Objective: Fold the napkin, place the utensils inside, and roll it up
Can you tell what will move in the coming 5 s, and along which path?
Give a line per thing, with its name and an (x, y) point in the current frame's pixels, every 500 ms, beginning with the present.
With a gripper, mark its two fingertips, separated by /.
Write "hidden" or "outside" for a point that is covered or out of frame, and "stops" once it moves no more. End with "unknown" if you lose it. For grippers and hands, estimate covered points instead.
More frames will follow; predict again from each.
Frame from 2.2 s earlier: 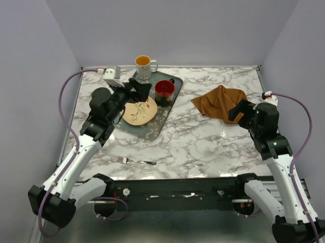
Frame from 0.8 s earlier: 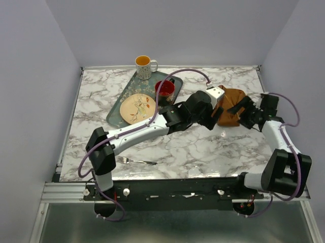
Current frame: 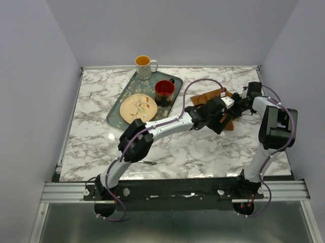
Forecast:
brown cloth napkin: (215, 108) (211, 116) (210, 116) (209, 115) (218, 117) (220, 109) (220, 98) (212, 119) (209, 134) (206, 148) (205, 148)
robot's left gripper: (209, 118)/(221, 128) (198, 125)/(209, 135) (201, 123)/(210, 132) (202, 125)/(203, 126) (207, 104)/(207, 104) (192, 110)/(192, 110) (171, 66)/(171, 66) (181, 92)/(181, 92) (176, 119)/(176, 119) (174, 112)/(174, 112) (174, 112)/(174, 112)
robot's right gripper: (221, 110)/(225, 114) (220, 121)/(228, 128) (223, 126)/(231, 133) (226, 126)/(226, 126) (246, 113)/(246, 113) (253, 119)/(253, 119) (296, 114)/(296, 114) (269, 117)/(271, 118) (213, 133)/(227, 134) (174, 175)/(184, 167) (169, 175)/(175, 170)

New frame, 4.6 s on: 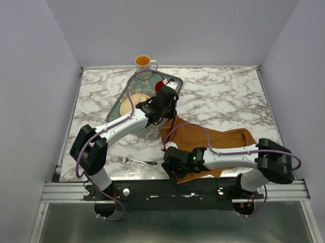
brown cloth napkin: (206, 148) (204, 148) (204, 145) (199, 105) (198, 105) (206, 105) (214, 104) stops
robot's left gripper: (174, 112)/(174, 112) (174, 112)/(174, 112) (176, 108)/(176, 108) (172, 75)/(172, 75) (159, 66)/(159, 66) (196, 79)/(196, 79) (194, 80)/(194, 80) (185, 66)/(200, 71) (212, 102)/(217, 105) (199, 123)/(201, 125) (196, 131)/(196, 131)
robot's right gripper: (171, 179)/(181, 170) (172, 173)/(175, 170) (196, 142)/(196, 142) (237, 83)/(237, 83) (263, 79)/(263, 79) (264, 83)/(264, 83) (255, 66)/(255, 66) (236, 64)/(253, 64) (248, 109)/(256, 113) (254, 118)/(255, 119) (257, 126)/(258, 126)

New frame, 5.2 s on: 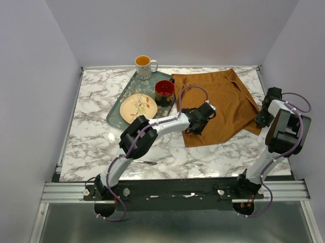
brown cloth napkin: (216, 106) (219, 122) (219, 127) (219, 132) (219, 132) (218, 132) (218, 132) stops
robot's left gripper: (197, 133)/(197, 133) (205, 155)/(205, 155) (207, 150)/(207, 150) (199, 143)/(199, 143) (198, 144)/(198, 144) (203, 123)/(203, 123) (198, 127)/(198, 127) (195, 128)/(202, 130) (192, 127)/(205, 131) (194, 129)/(206, 133) (194, 129)/(207, 134)
robot's right gripper: (260, 127)/(260, 127) (269, 123)/(272, 125) (230, 110)/(239, 114) (220, 100)/(226, 104) (227, 92)/(233, 97) (233, 93)/(241, 97) (233, 107)/(242, 111) (234, 102)/(242, 106) (234, 93)/(248, 97) (217, 91)/(230, 89) (211, 89)/(221, 87)

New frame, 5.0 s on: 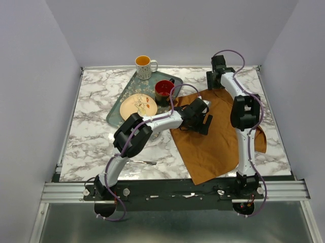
brown cloth napkin: (216, 133) (217, 133) (222, 132) (228, 129) (227, 125) (226, 125) (226, 125) (227, 118) (226, 121) (227, 124) (229, 129)
robot's left gripper: (194, 129)/(207, 134) (194, 129)/(207, 134) (200, 128)/(212, 133) (205, 124)/(217, 128) (207, 123)/(220, 128) (208, 143)/(220, 149) (206, 144)/(218, 150) (198, 129)/(210, 132) (199, 138)/(211, 143) (205, 147)/(217, 152) (205, 153)/(217, 158)
robot's right gripper: (211, 90)/(221, 88) (221, 93)/(221, 93) (251, 87)/(251, 87) (256, 81)/(256, 81) (248, 88)/(262, 91) (259, 137)/(266, 139) (267, 139)/(267, 139) (275, 147)/(275, 147) (272, 134)/(274, 135) (244, 115)/(254, 121) (237, 113)/(246, 118)

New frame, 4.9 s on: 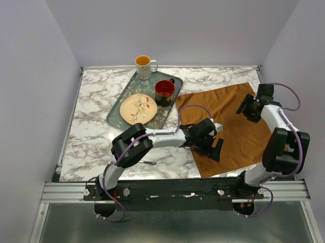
robot's left gripper: (206, 154)/(218, 160) (200, 119)/(212, 121) (193, 111)/(203, 110) (193, 109)/(203, 108) (196, 105)/(206, 103) (193, 101)/(203, 99) (197, 93)/(208, 91) (163, 97)/(176, 96) (158, 105)/(171, 104) (155, 107)/(167, 106) (151, 106)/(163, 105)
robot's right gripper: (238, 113)/(247, 119) (237, 117)/(241, 120) (234, 127)/(237, 129) (234, 132)/(236, 134) (233, 133)/(236, 135) (230, 130)/(233, 132) (216, 118)/(229, 121) (187, 169)/(194, 165) (181, 165)/(186, 162) (181, 169)/(186, 165) (183, 167)/(183, 167)

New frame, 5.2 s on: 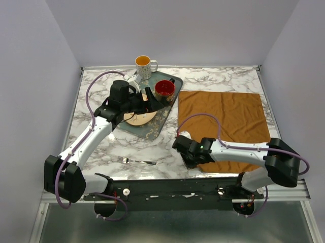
brown cloth napkin: (224, 132) (229, 128) (235, 123) (239, 121) (240, 120) stops
robot's left gripper: (151, 107)/(163, 106) (152, 108)/(163, 106) (155, 113)/(166, 111) (156, 115)/(167, 114) (161, 116)/(173, 115) (163, 113)/(176, 112) (163, 111)/(176, 110) stops
robot's right gripper: (188, 164)/(188, 164) (211, 139)/(211, 139) (242, 120)/(242, 120) (253, 106)/(253, 106) (254, 104)/(254, 104) (255, 99)/(255, 99) (256, 97)/(256, 97) (254, 97)/(254, 97) (255, 96)/(255, 96) stops

